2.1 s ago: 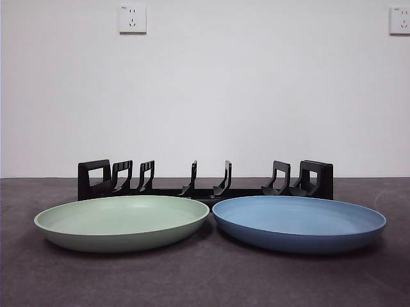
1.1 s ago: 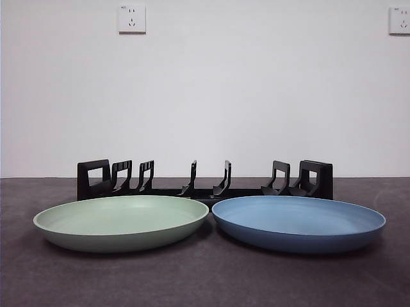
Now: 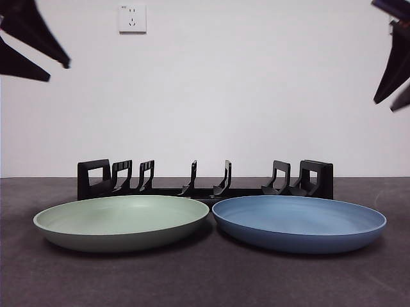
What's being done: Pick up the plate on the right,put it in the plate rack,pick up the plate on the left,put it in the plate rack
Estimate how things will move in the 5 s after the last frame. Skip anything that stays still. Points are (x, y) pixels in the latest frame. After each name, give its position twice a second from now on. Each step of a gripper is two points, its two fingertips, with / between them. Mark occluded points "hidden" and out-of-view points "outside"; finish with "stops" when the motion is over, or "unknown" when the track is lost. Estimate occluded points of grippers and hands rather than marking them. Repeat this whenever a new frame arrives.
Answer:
blue plate: (299, 224) (299, 224) (300, 222) (297, 197) (283, 132) (265, 127) (235, 124) (178, 86) (141, 82) (134, 117) (133, 140)
left gripper: (68, 66)/(49, 79) (130, 30)/(108, 37) (150, 12)/(130, 15) (178, 62)/(168, 54) (229, 152)/(238, 128) (238, 150)/(241, 138) (237, 130)/(238, 122) (189, 66)/(185, 63) (147, 47)/(140, 46) (139, 82)/(133, 81) (142, 108)/(133, 109)
right gripper: (375, 102)/(392, 110) (352, 168)/(395, 187) (360, 217)/(373, 222) (362, 194)/(369, 197) (354, 131)/(360, 135) (341, 121)/(348, 127) (284, 28)/(320, 60) outside outside outside outside

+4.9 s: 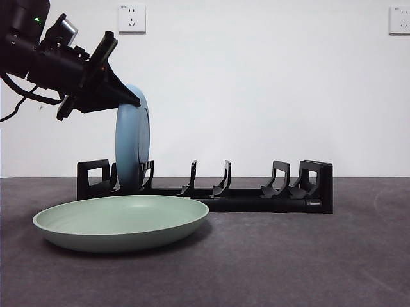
green plate: (122, 223) (122, 223) (122, 223) (122, 223) (122, 223) (122, 223) (119, 224) (143, 186) (184, 127) (203, 104) (213, 105)
left gripper: (140, 104)/(133, 103) (147, 118)/(132, 124) (154, 108)/(131, 125) outside outside outside outside (115, 66)/(140, 43) (158, 121)/(180, 94) (182, 119)/(190, 101) (195, 106)/(198, 92)
right gripper: outside outside (343, 0)/(368, 2) (306, 16)/(342, 41) (237, 112)/(278, 141) (201, 209)/(229, 223) (203, 222)/(210, 223) (229, 178)/(235, 181) (270, 121)/(276, 124) (289, 91)/(295, 94) (287, 64)/(302, 80)

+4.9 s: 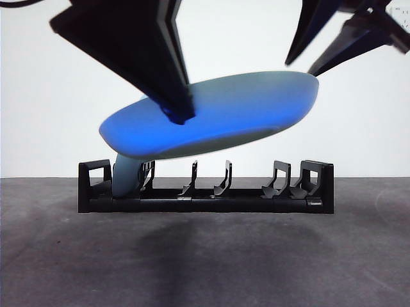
green plate: (209, 115) (238, 37) (217, 61) (215, 88) (215, 121) (212, 139) (214, 144) (221, 150) stops
left gripper: (186, 121)/(190, 105) (259, 2)/(254, 0) (228, 17)/(222, 16) (223, 43)/(217, 42) (227, 82)/(220, 81) (226, 104)/(220, 103) (228, 107)/(223, 109) (245, 76)/(228, 88) outside outside outside

